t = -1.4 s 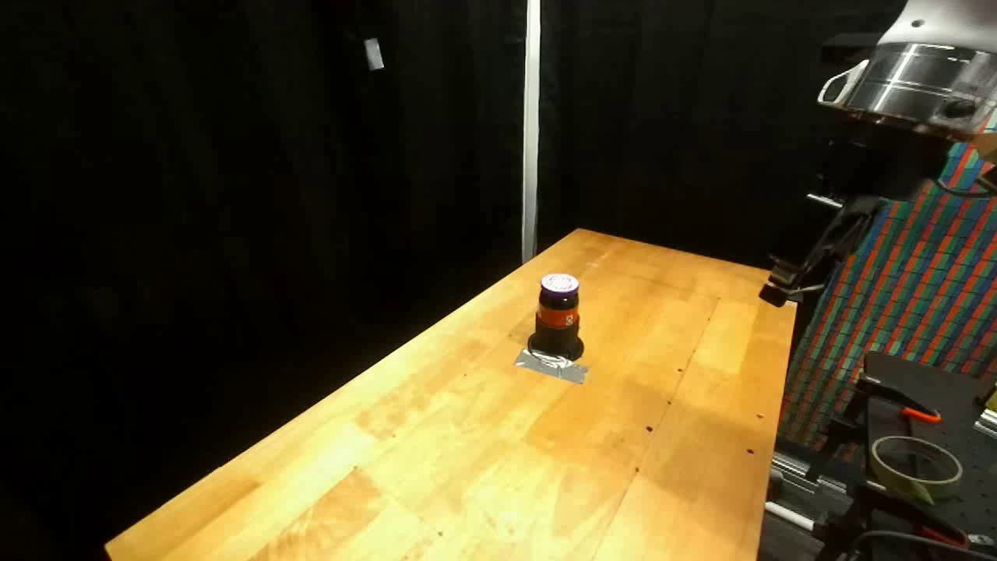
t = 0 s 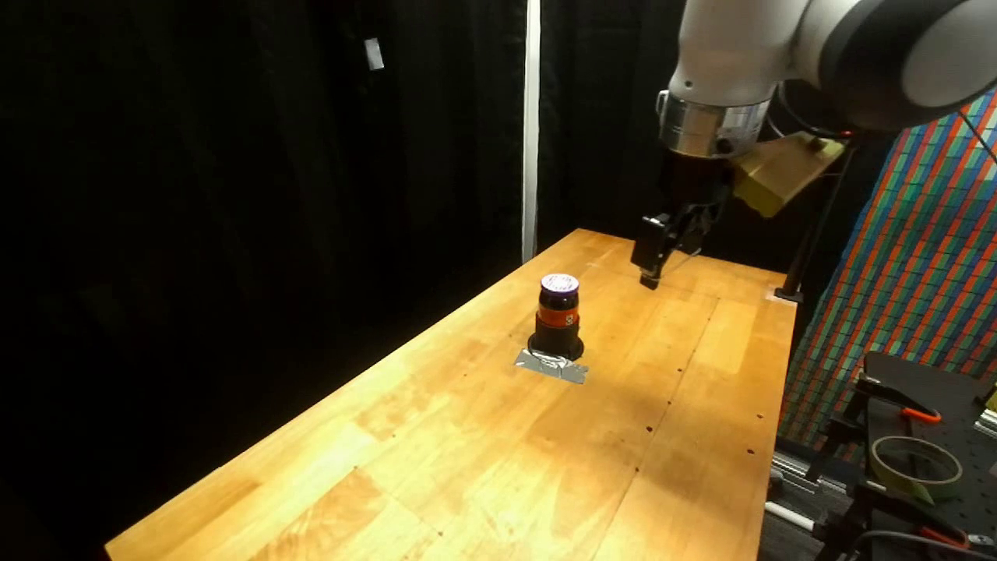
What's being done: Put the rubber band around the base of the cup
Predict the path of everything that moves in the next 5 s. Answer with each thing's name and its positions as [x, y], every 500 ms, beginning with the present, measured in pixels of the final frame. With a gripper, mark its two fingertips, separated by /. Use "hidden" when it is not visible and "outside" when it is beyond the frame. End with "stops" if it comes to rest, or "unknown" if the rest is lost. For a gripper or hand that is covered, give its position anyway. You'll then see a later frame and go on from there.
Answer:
thin rubber band: [670, 268] [585, 271] [556, 273] [551, 277] [551, 289] [560, 294] [564, 299] [567, 305] [570, 309] [567, 310] [566, 302]
gripper: [689, 252]/[652, 283] [597, 264]/[558, 285] [576, 265]/[537, 282] [568, 271]/[529, 286] [572, 289]/[533, 303] [580, 286]/[540, 300] [594, 293]/[554, 306] [601, 306]/[562, 315] [593, 322]/[565, 328] [590, 332]/[585, 333] [590, 309]/[587, 308]

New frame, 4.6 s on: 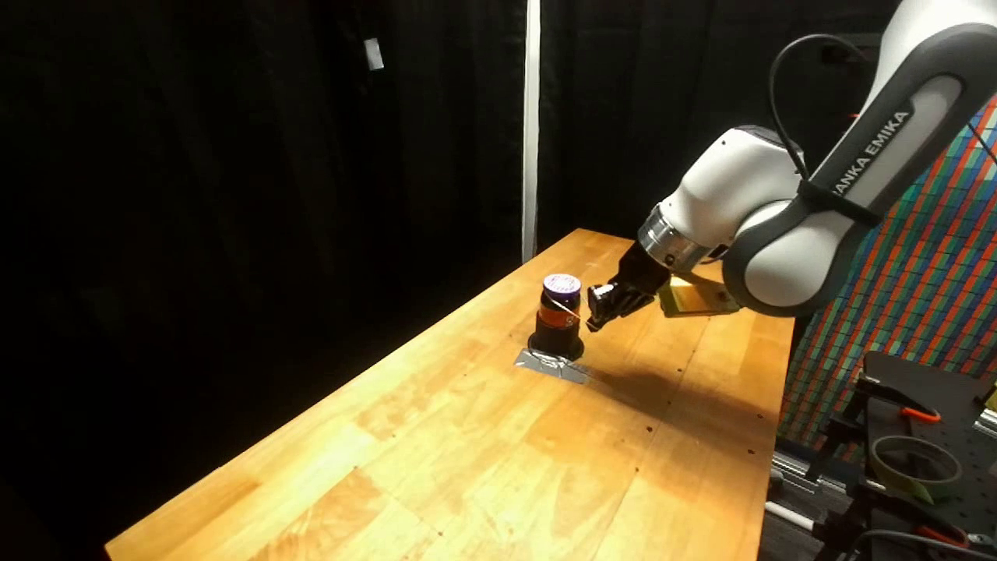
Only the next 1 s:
gripper: [590, 330]/[588, 330] [591, 306]/[588, 305] [598, 300]/[595, 298]

